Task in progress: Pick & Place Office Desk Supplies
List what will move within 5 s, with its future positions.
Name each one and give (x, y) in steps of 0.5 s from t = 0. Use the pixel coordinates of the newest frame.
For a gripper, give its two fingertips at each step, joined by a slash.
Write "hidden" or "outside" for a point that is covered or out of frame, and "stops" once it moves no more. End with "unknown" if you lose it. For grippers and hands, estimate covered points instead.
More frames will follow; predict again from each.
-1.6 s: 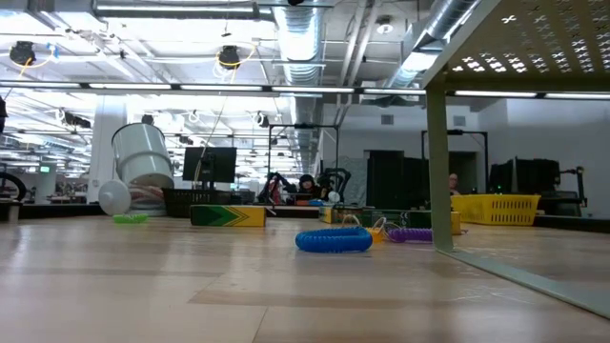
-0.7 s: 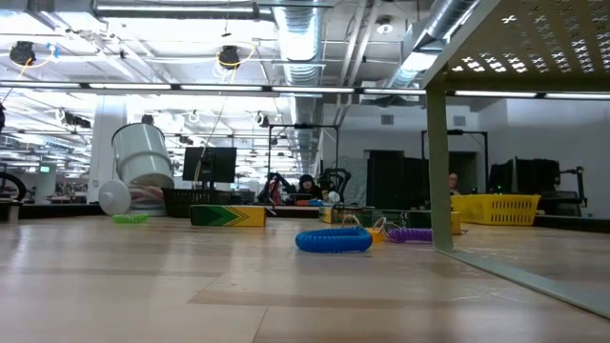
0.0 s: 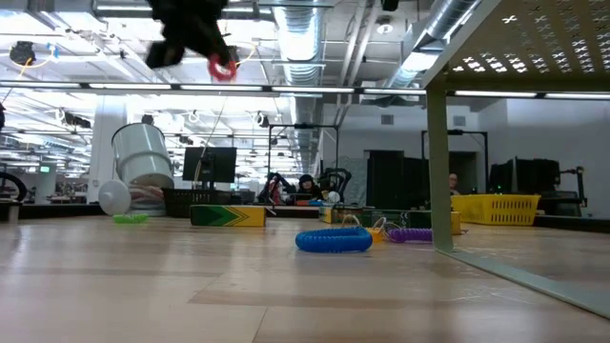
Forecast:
red coil keychain: (222, 68) (211, 118) (202, 159) hidden hidden hidden hidden hidden hidden hidden hidden
green coil keychain: (131, 219) (131, 219) (131, 219) (131, 219) (131, 219) (131, 219) (131, 219) (131, 219) (125, 218) (131, 218) (227, 103)
robot's left gripper: (229, 66)/(229, 65) (221, 130)/(221, 130) (210, 159)/(210, 160) (206, 172)/(209, 173) (201, 162)/(211, 165) (156, 95)/(152, 82) (133, 149)/(145, 142) (138, 210)/(157, 210) (127, 222)/(145, 223) (138, 222)/(139, 222) (233, 96)/(233, 96)

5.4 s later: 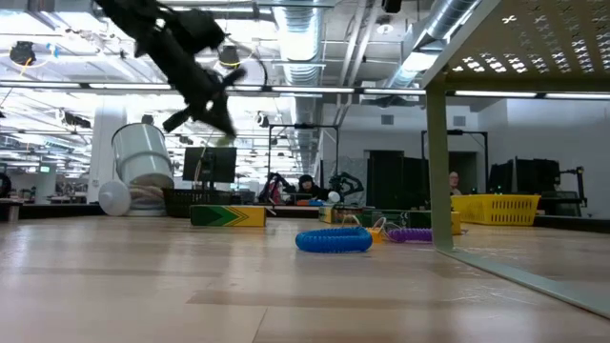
green coil keychain: (225, 140) (205, 168) (205, 168) hidden hidden hidden hidden hidden hidden hidden hidden
robot's left gripper: (235, 137)/(235, 137) (215, 168)/(215, 168) (212, 168)/(214, 168) (207, 160)/(220, 157) (236, 80)/(240, 67) (218, 21)/outside (286, 82)/(285, 48) (319, 192)/(329, 182) (321, 218)/(331, 212) (311, 225)/(320, 223) (308, 236)/(316, 235)

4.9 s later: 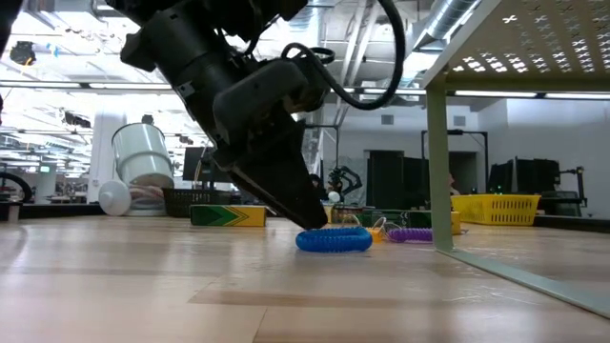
blue coil keychain: (334, 240) (327, 239) (329, 235) (297, 191) (247, 137) (209, 108) (203, 146) (204, 175) hidden hidden hidden
robot's left gripper: (311, 228)/(320, 226) (312, 239)/(319, 238) (316, 238)/(317, 238) (292, 183)/(292, 183) (236, 107)/(236, 107) (206, 97)/(206, 97) (199, 137)/(199, 137) (205, 173)/(205, 173) (205, 175)/(205, 175) (200, 173)/(206, 175) (231, 104)/(238, 99)

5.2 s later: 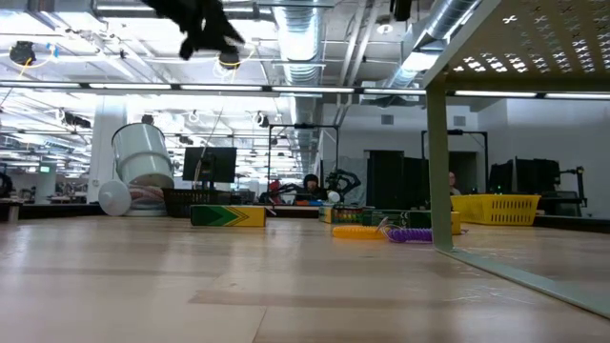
robot's left gripper: (240, 55)/(245, 46) (243, 7)/outside (246, 22)/(251, 10) (246, 23)/(251, 11) (247, 22)/(251, 10) (248, 19)/(253, 5) (250, 14)/outside stops
robot's right gripper: outside outside (323, 132)/(329, 147) (343, 212)/(353, 212) (348, 214)/(343, 210) (339, 226)/(329, 219) (342, 233)/(335, 228) (332, 232)/(325, 227) (328, 231)/(323, 226) (341, 244)/(335, 238) (340, 243)/(337, 241)

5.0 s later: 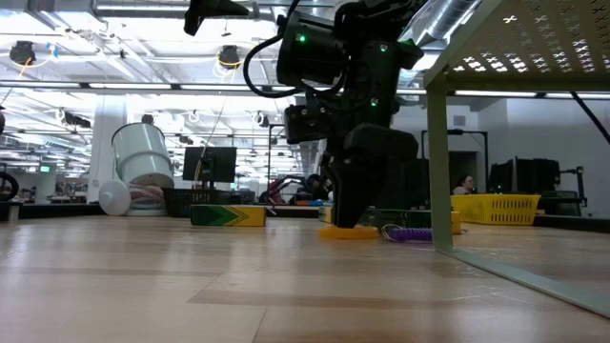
orange coil keychain: (349, 232) (352, 226) (312, 126) (305, 76) (303, 34) (302, 24) (300, 19) (300, 18) (301, 17) (302, 16) (262, 62)
robot's left gripper: (250, 14)/outside (250, 13)/outside (245, 21)/(249, 6) (259, 1)/outside (299, 28)/(309, 10) outside outside (287, 14)/outside (291, 12)/(294, 5) (292, 13)/(292, 13) (280, 39)/(281, 39)
robot's right gripper: (339, 243)/(338, 242) (334, 227)/(334, 226) (306, 124)/(306, 124) (306, 21)/(306, 21) (306, 18)/(306, 18) (307, 18)/(307, 18) (305, 11)/(305, 11) (305, 9)/(305, 9) (305, 9)/(305, 9) (304, 9)/(305, 10) outside

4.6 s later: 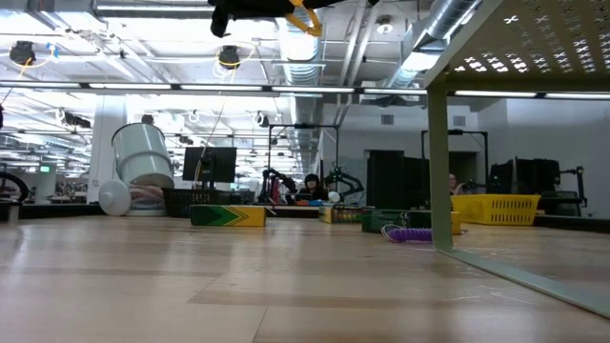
orange coil keychain: (302, 16) (255, 69) (209, 121) (200, 178) hidden hidden hidden hidden hidden hidden hidden
robot's left gripper: (292, 14)/(292, 13) (272, 50)/(272, 49) (205, 113)/(205, 113) (199, 170)/(199, 170) (209, 163)/(217, 163) (234, 100)/(242, 94) (252, 40)/(258, 27) (257, 27)/(262, 13) stops
robot's right gripper: (304, 9)/(305, 10) outside outside outside outside (358, 10)/(366, 28) (341, 110)/(360, 121) (347, 179)/(378, 178) (347, 197)/(375, 195) (377, 229)/(403, 225) (387, 255)/(408, 250)

